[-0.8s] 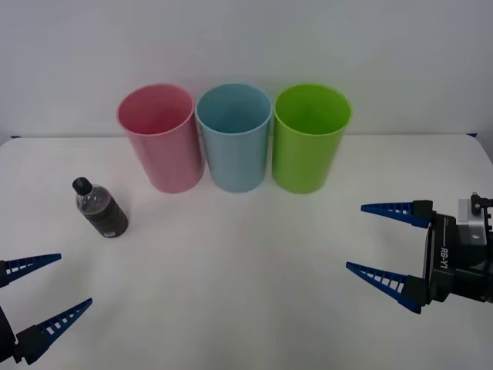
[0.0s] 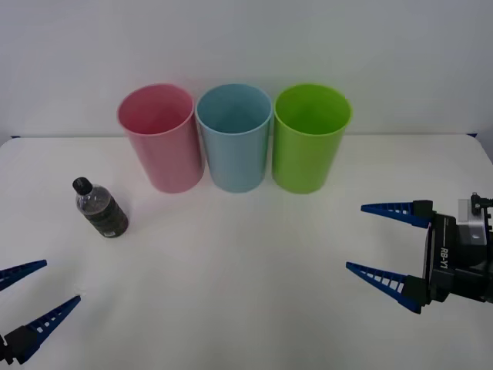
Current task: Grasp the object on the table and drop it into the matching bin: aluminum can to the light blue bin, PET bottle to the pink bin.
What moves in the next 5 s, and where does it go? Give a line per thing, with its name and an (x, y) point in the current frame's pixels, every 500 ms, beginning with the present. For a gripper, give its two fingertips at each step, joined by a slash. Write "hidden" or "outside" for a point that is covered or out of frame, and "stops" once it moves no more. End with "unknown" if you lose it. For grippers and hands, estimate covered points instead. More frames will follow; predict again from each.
PET bottle with black cap and dark label: (101, 209) (101, 209) (101, 209) (101, 209) (101, 209) (99, 208) (101, 206) (92, 208) (77, 202) (64, 169) (58, 119)
robot's left gripper: (76, 296)/(45, 263) (70, 261)/(33, 239) (81, 232)/(39, 220) (98, 220)/(58, 210) (114, 208)/(74, 197) (119, 207)/(80, 196) (108, 196)/(97, 193) (105, 202)/(97, 199) (84, 201)/(75, 198) (70, 171)/(60, 168) (65, 112)/(55, 110)

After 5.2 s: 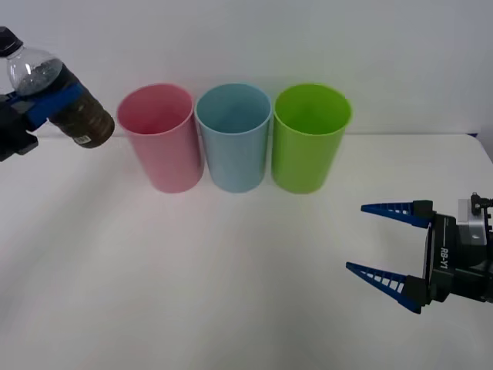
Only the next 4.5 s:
PET bottle with black cap and dark label: (59, 93) (98, 58) (120, 54) (127, 58) (133, 61) (150, 94) (166, 128) (177, 150) stops
robot's left gripper: (72, 82)/(63, 80) (108, 47)/(100, 45) (130, 47)/(122, 45) (138, 52)/(130, 50) (147, 50)/(125, 43) (157, 51)/(120, 39) (152, 53)/(118, 42) (95, 78)/(67, 62) (49, 149)/(21, 127) (54, 224)/(25, 196)

